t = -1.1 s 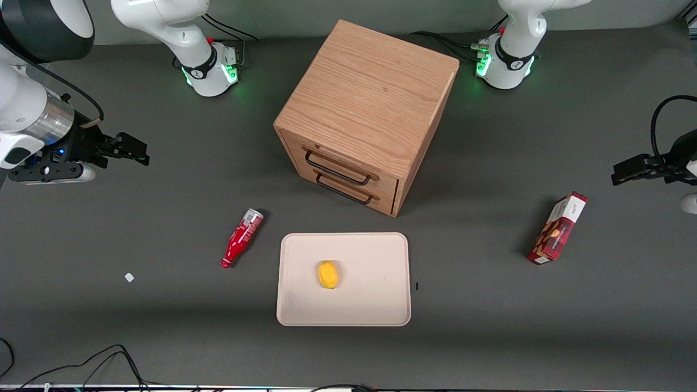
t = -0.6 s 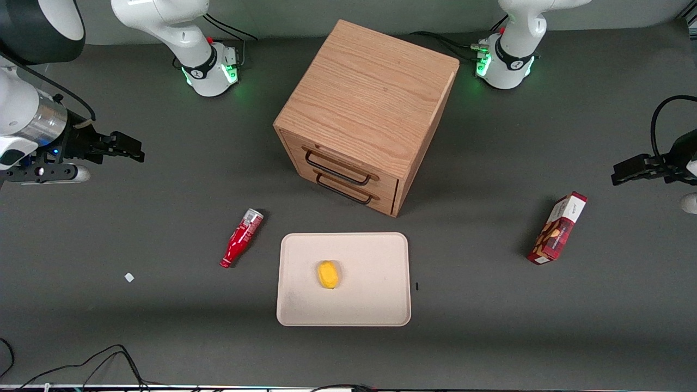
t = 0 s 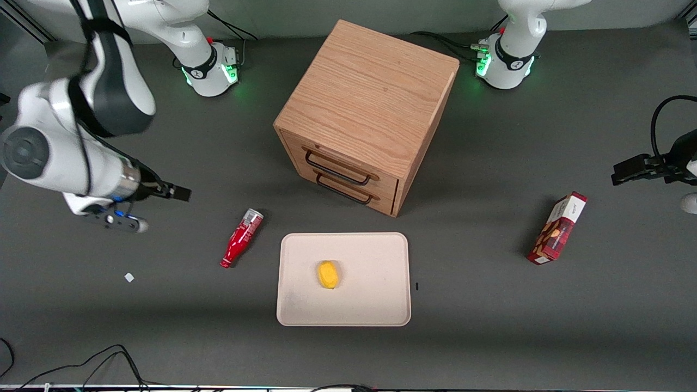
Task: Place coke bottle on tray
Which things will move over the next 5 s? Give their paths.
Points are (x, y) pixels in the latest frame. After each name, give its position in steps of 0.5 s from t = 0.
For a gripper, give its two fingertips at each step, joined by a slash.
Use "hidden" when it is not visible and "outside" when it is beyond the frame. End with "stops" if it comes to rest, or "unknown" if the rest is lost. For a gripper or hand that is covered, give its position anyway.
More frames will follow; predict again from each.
red coke bottle: (243, 237) (243, 237) (243, 237) (243, 237) (243, 238) (243, 238) (229, 228) (188, 194) (196, 210) (243, 253) (278, 276)
gripper: (154, 188)/(187, 196) (199, 218)/(227, 229) (221, 230)/(245, 243) (234, 230)/(257, 243) (235, 231)/(257, 242) (240, 233)/(253, 241) (228, 228)/(242, 235) (179, 180)/(196, 189) (182, 193)/(201, 203) (246, 257)/(264, 264) (274, 275)/(291, 277)

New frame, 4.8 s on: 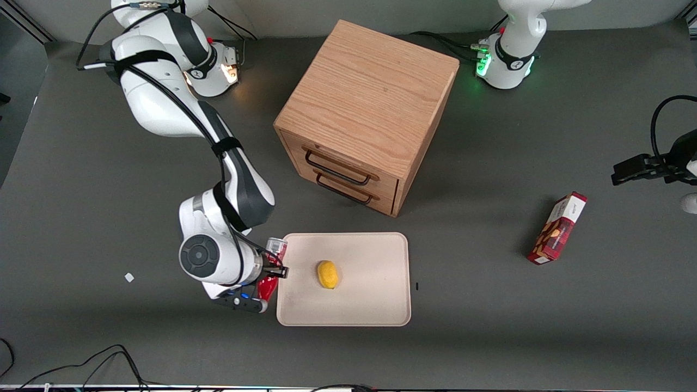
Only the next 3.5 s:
red coke bottle: (271, 270) (288, 283) (290, 281) (293, 279) (296, 279) (298, 279) (306, 278) (309, 278)
gripper: (264, 268)/(282, 272) (281, 279)/(298, 279) (284, 277)/(301, 276) (277, 278)/(306, 277) (277, 279)/(306, 278) (268, 275)/(298, 275) (224, 249)/(256, 250) (172, 206)/(208, 209)

